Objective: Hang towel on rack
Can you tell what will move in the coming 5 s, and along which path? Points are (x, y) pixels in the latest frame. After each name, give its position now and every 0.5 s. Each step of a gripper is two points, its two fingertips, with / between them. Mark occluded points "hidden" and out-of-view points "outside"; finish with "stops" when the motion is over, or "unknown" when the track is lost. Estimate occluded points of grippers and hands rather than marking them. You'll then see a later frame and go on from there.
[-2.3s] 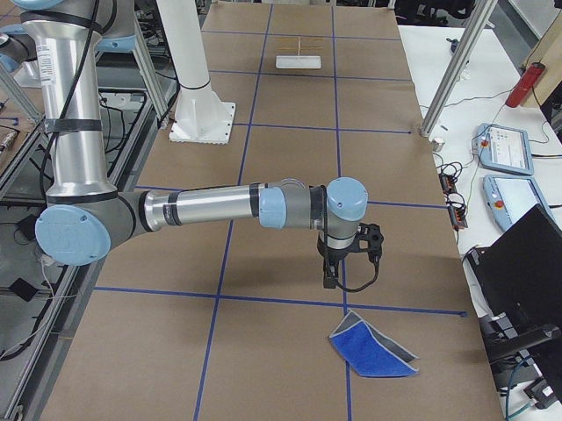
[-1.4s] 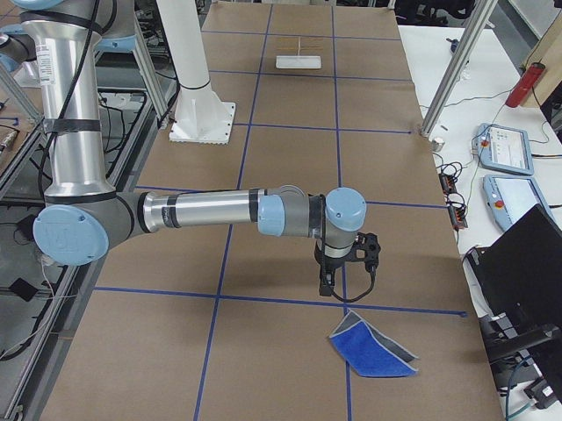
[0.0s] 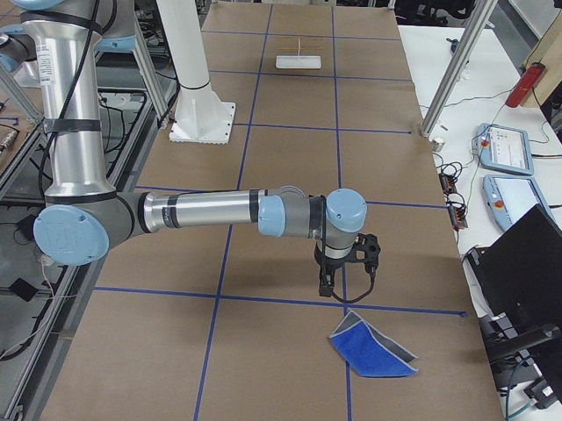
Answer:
robot's right gripper: (324, 260)/(323, 290) (324, 260)/(323, 290) (324, 260)/(323, 291) (325, 262)/(324, 292) (330, 257)/(330, 287) (333, 266)/(334, 296) (359, 292)/(365, 323) (372, 316)/(384, 346) (386, 317)/(400, 345) (387, 318)/(399, 344) (385, 329)/(396, 355)

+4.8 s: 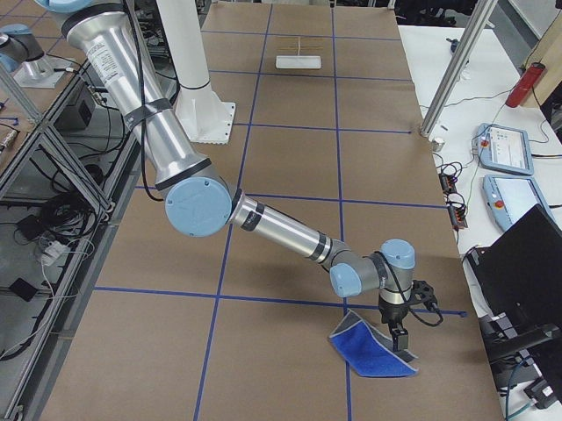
robot's right gripper: (386, 324)/(397, 350) (386, 337)/(398, 363) (398, 339)/(410, 363) (399, 334)/(410, 357) (393, 339)/(404, 363) (391, 343)/(401, 367) (391, 352)/(397, 368) (395, 365)/(395, 365) (399, 366)/(399, 366) (394, 353)/(400, 367) (389, 345)/(397, 368)

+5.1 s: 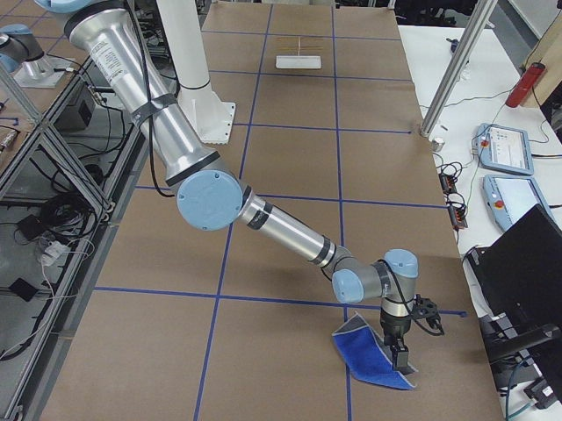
blue and grey towel: (371, 355) (371, 357) (371, 358) (371, 359) (371, 359) (371, 359) (371, 359) (371, 359) (372, 358) (378, 352) (384, 345)
robot's right gripper: (388, 346)/(396, 369) (385, 349)/(392, 372) (385, 358)/(388, 369) (387, 364)/(387, 364) (389, 359)/(389, 359) (392, 349)/(393, 361) (389, 346)/(390, 367) (384, 348)/(385, 370) (383, 353)/(383, 369) (383, 360)/(383, 361) (389, 350)/(389, 351)

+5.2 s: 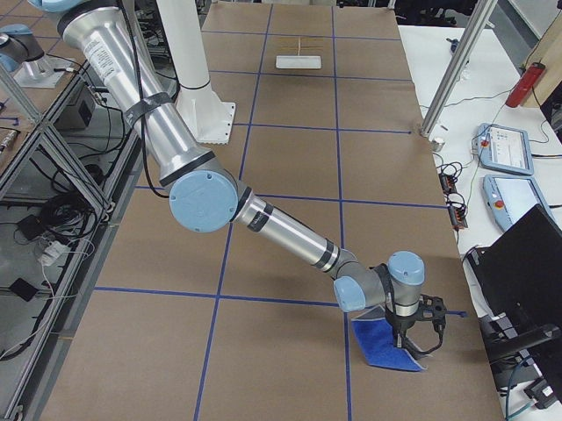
blue and grey towel: (386, 342) (405, 295) (406, 234) (379, 176) (353, 143) (328, 110) (317, 102) (310, 101) (306, 100) (306, 100) (308, 94)
robot's left gripper: (341, 0)/(340, 9) (342, 0)/(340, 9) (341, 4)/(340, 13) (343, 5)/(344, 13) (349, 24)/(355, 30) (342, 50)/(352, 54) (327, 69)/(338, 73) (317, 77)/(328, 80) (318, 84)/(328, 87) (319, 91)/(323, 93) (321, 92)/(321, 92)
robot's right gripper: (397, 343)/(397, 343) (417, 297)/(417, 297) (411, 224)/(411, 225) (373, 153)/(373, 154) (349, 117)/(349, 117) (323, 99)/(323, 99) (306, 91)/(306, 92) (301, 92)/(302, 92) stops

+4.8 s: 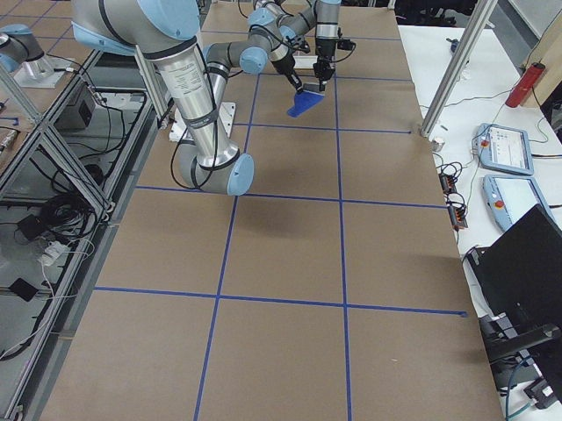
blue and grey towel: (306, 100) (311, 85) (316, 71) (321, 56) (314, 50) (307, 44) (303, 42) (302, 42) stops
robot's left gripper: (321, 92)/(321, 92) (323, 90)/(324, 90) (334, 71)/(334, 71) (333, 45)/(333, 45) (322, 27)/(322, 27) (310, 20)/(310, 20) (306, 16)/(306, 16) (305, 16)/(305, 16) (304, 17)/(305, 17) (305, 13)/(307, 16) (308, 7)/(310, 13)
robot's right gripper: (300, 93)/(301, 93) (298, 93)/(299, 94) (297, 93)/(303, 104) (318, 116)/(327, 130) (345, 147)/(355, 166) (356, 172)/(365, 193) (361, 183)/(368, 205) (361, 184)/(368, 206) (362, 184)/(368, 206) (358, 203)/(363, 225) (358, 229)/(362, 254)

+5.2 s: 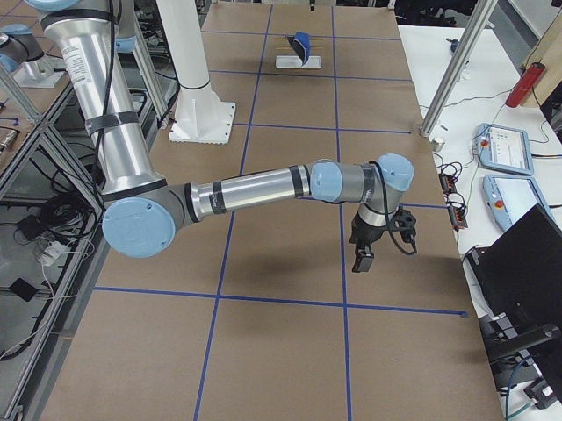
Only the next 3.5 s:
robot's left gripper: (310, 5)/(311, 12) (315, 1)/(315, 8) outside/(315, 7) outside/(315, 3) outside stops
robot's right gripper: (352, 244)/(355, 270) (328, 272)/(327, 303) (311, 289)/(308, 321) (310, 290)/(306, 322) (310, 285)/(307, 317) (312, 280)/(309, 312) (316, 275)/(313, 307) (316, 275)/(313, 307)

